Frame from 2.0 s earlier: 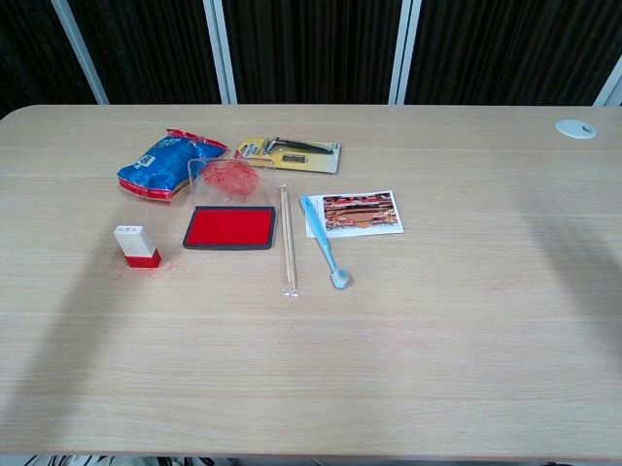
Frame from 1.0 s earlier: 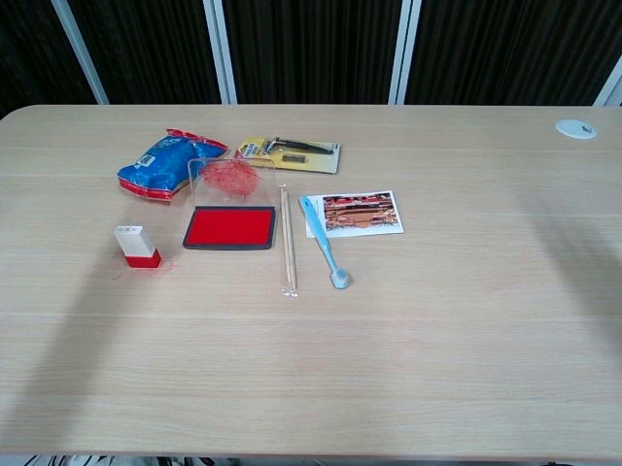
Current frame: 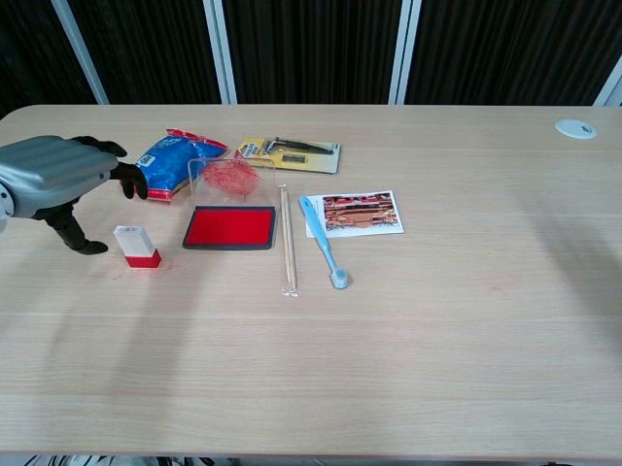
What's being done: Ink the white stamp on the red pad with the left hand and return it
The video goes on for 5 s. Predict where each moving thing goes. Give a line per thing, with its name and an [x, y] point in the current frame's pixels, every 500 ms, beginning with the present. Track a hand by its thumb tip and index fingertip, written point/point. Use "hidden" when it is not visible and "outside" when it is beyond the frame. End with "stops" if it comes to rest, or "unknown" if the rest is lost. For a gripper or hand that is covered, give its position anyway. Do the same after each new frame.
white and red stamp: [138, 247] [138, 247] [138, 246] [137, 245] [158, 224] [191, 196] [208, 202] [214, 211] stops
left robot hand: [107, 249]/[143, 198] [131, 255]/[155, 226] [132, 258]/[148, 241] [133, 248]/[145, 236] [154, 227]/[166, 214] [190, 199]/[201, 185] [206, 203]/[219, 190] [212, 213]/[224, 199] [213, 217]/[224, 205] stops

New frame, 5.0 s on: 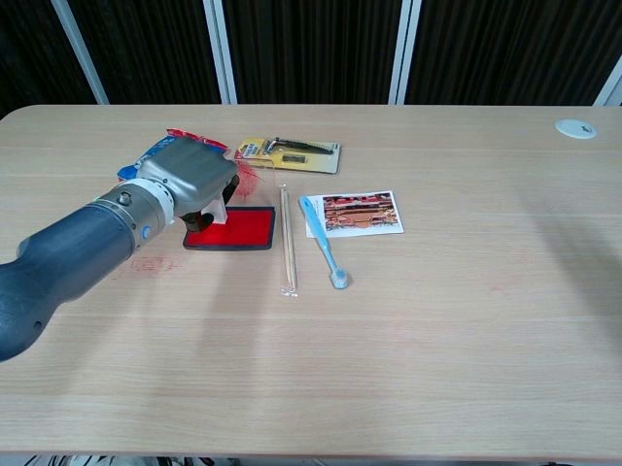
white and red stamp: [212, 215] [210, 216] [209, 216] [186, 190] [147, 219] [133, 238] [135, 245] [134, 247] stops
left robot hand: [212, 217]/[224, 205] [211, 218]/[222, 207] [210, 217]/[221, 206] [185, 194]/[196, 180] [146, 223]/[157, 210] [132, 241]/[144, 229] [134, 248]/[146, 235] [135, 251]/[146, 237] [130, 257]/[148, 234] [117, 257]/[155, 198] outside

